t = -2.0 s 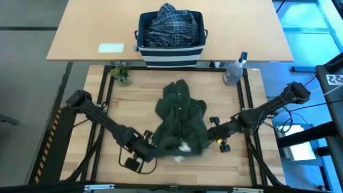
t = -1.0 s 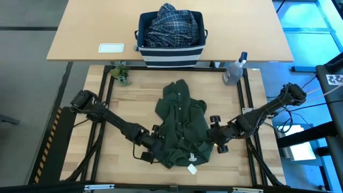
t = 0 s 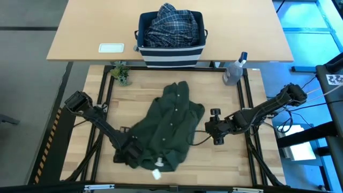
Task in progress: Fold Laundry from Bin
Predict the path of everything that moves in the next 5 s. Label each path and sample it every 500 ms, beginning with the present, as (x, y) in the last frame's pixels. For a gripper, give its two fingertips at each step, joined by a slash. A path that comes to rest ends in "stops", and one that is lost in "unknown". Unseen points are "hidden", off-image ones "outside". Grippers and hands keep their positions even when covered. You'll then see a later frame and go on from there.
robot's left gripper: (122, 142)/(121, 147) (140, 139)/(140, 144) (148, 142)/(148, 146) (141, 136)/(141, 141) (139, 131)/(139, 135) (140, 129)/(140, 134) (149, 116)/(149, 120) (153, 103)/(153, 103) (159, 96)/(159, 96) (156, 100)/(156, 100) (149, 95)/(149, 95)
robot's right gripper: (207, 129)/(207, 124) (196, 135)/(196, 130) (190, 138)/(189, 133) (201, 150)/(200, 145) (216, 164)/(214, 159) (217, 173)/(216, 171) (199, 132)/(199, 129) (198, 116)/(199, 116) (198, 107)/(198, 107) (202, 110)/(202, 110) (214, 106)/(214, 106)

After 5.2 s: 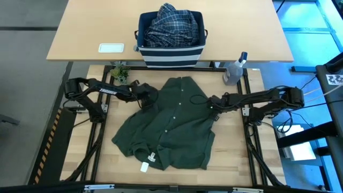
dark green button-up shirt: (168, 128) (168, 127) (168, 127) (168, 127) (169, 125) (169, 123) (169, 123) (168, 124) (162, 128) (160, 128) (158, 129)
robot's left gripper: (147, 93)/(147, 93) (145, 85)/(145, 85) (151, 86)/(151, 86) (149, 87)/(149, 87) (140, 79)/(140, 79) (154, 86)/(154, 86) (160, 113)/(160, 113) (149, 138)/(149, 138) (149, 133)/(149, 133) (161, 144)/(161, 144) (143, 156)/(143, 156)
robot's right gripper: (217, 107)/(217, 107) (218, 106)/(218, 106) (204, 101)/(204, 101) (204, 103)/(204, 103) (212, 108)/(212, 108) (209, 103)/(209, 103) (216, 109)/(216, 109) (215, 116)/(215, 116) (215, 111)/(215, 111) (212, 111)/(212, 111) (211, 110)/(211, 110)

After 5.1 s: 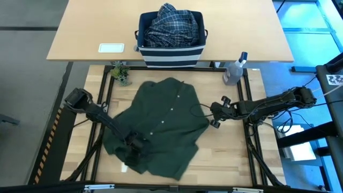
dark green button-up shirt: (158, 129) (156, 130) (156, 130) (155, 129) (154, 129) (153, 128) stops
robot's left gripper: (136, 154)/(136, 154) (137, 141)/(137, 141) (150, 139)/(150, 139) (153, 135)/(153, 135) (156, 137)/(156, 137) (152, 137)/(152, 137) (146, 140)/(146, 140) (144, 141)/(144, 141) (144, 141)/(144, 141) (145, 141)/(145, 141) (148, 140)/(148, 140)
robot's right gripper: (211, 110)/(211, 110) (205, 121)/(205, 121) (200, 129)/(200, 126) (193, 131)/(193, 126) (187, 120)/(187, 115) (187, 106)/(189, 102) (190, 106)/(192, 101) (193, 120)/(194, 115) (193, 118)/(194, 114) (196, 105)/(196, 105) (194, 116)/(194, 114)

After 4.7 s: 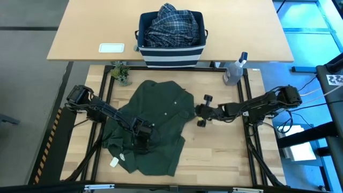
dark green button-up shirt: (151, 129) (151, 129) (151, 129) (151, 129) (151, 127) (153, 121) (164, 116) (168, 116) (168, 116) (168, 117) (167, 122)
robot's left gripper: (144, 141)/(144, 141) (155, 136)/(155, 136) (174, 121)/(174, 125) (168, 139)/(168, 144) (144, 147)/(144, 151) (143, 128)/(143, 132) (145, 114)/(143, 118) (142, 116)/(141, 120) (155, 139)/(154, 144) (141, 136)/(139, 140) (124, 127)/(123, 131)
robot's right gripper: (194, 109)/(194, 109) (195, 114)/(195, 110) (200, 110)/(201, 106) (194, 106)/(195, 104) (189, 105)/(189, 104) (198, 118)/(198, 118) (210, 132)/(210, 132) (209, 140)/(209, 140) (202, 113)/(202, 113) (206, 105)/(206, 105) (211, 121)/(211, 121)

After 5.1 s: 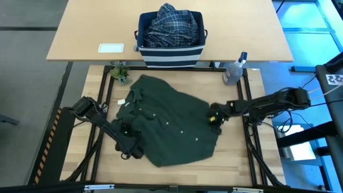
dark green button-up shirt: (167, 123) (167, 129) (167, 129) (167, 129) (169, 127) (173, 125) (174, 129) (173, 129) (173, 129) (173, 128) (173, 125)
robot's left gripper: (124, 125)/(123, 129) (136, 123)/(137, 127) (150, 132)/(151, 135) (150, 139)/(151, 142) (132, 125)/(133, 128) (139, 111)/(139, 114) (146, 107)/(147, 110) (151, 103)/(152, 106) (155, 91)/(156, 93) (155, 82)/(156, 84) (157, 75)/(158, 78)
robot's right gripper: (210, 127)/(211, 127) (208, 145)/(208, 145) (197, 132)/(197, 132) (194, 111)/(194, 111) (205, 112)/(205, 112) (211, 125)/(211, 125) (209, 140)/(209, 140) (196, 125)/(196, 125) (198, 92)/(198, 92) (202, 87)/(202, 87) (207, 81)/(207, 81)

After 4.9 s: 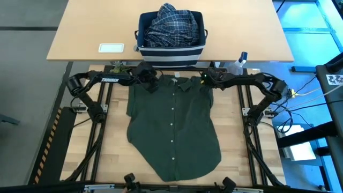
dark green button-up shirt: (173, 125) (173, 125) (173, 125) (173, 125) (173, 125) (173, 125) (174, 124) (175, 123) (175, 119) (176, 115) (176, 112)
robot's left gripper: (156, 76)/(157, 78) (152, 107)/(152, 110) (137, 143)/(136, 146) (142, 153)/(141, 156) (146, 156)/(143, 160) (148, 154)/(144, 158) (150, 153)/(150, 153) (157, 149)/(157, 149) (164, 136)/(164, 136) (164, 116)/(164, 116) (163, 112)/(163, 113)
robot's right gripper: (207, 82)/(207, 82) (198, 86)/(198, 86) (188, 107)/(188, 107) (185, 118)/(185, 118) (186, 117)/(186, 117) (186, 116)/(186, 116) (186, 115)/(186, 115) (186, 115)/(186, 115) (185, 124)/(185, 124) (184, 132)/(184, 132) (181, 134)/(181, 134)

